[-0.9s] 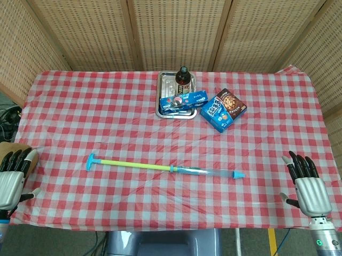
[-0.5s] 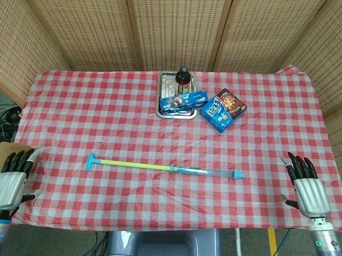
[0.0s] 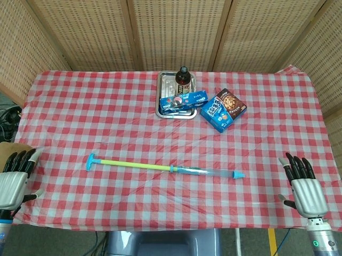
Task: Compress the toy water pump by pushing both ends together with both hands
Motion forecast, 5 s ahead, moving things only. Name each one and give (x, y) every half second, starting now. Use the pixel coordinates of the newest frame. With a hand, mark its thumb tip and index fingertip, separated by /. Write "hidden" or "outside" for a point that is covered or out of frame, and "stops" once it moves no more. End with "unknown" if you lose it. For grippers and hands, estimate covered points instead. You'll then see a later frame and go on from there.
blue and green toy water pump: (165, 168) (165, 168) (165, 168) (165, 168) (165, 168) (165, 168) (165, 168) (165, 168) (164, 170) (162, 164) (165, 142)
left hand: (43, 190)/(41, 151) (44, 182)/(41, 143) (64, 171)/(66, 151) (87, 169)/(90, 151) (96, 167)/(99, 154) (98, 166)/(100, 155) (100, 166)/(102, 157) (100, 166)/(102, 157) (99, 165)/(100, 157) (97, 155)/(99, 148) (99, 141)/(101, 134)
right hand: (279, 195)/(279, 158) (277, 196)/(276, 159) (273, 198)/(271, 161) (270, 200)/(267, 163) (270, 200)/(267, 163) (270, 200)/(268, 162) (270, 200)/(267, 162) (269, 200)/(266, 162) (268, 201)/(266, 163) (268, 199)/(266, 162) (264, 187)/(263, 153)

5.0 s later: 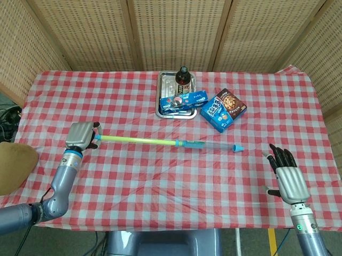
blue and green toy water pump: (165, 142) (170, 138) (172, 137) (172, 137) (173, 137) (174, 139) (173, 139) (173, 140) (174, 144) (172, 147) (169, 149)
left hand: (99, 141)/(101, 134) (101, 136)/(103, 129) (101, 134)/(103, 126) (101, 134)/(102, 126) (101, 134)/(102, 127) (101, 134)/(103, 127) (100, 134)/(101, 127) (106, 138)/(108, 131) (120, 143)/(122, 136) (131, 145)/(133, 138) (132, 145)/(135, 139)
right hand: (264, 187)/(263, 153) (254, 178)/(254, 149) (246, 170)/(246, 146) (242, 162)/(242, 144) (242, 157)/(242, 141) (243, 155)/(245, 142) (244, 152)/(246, 143) (237, 150)/(238, 142) (223, 153)/(223, 145) (209, 156)/(209, 148) (204, 156)/(202, 147)

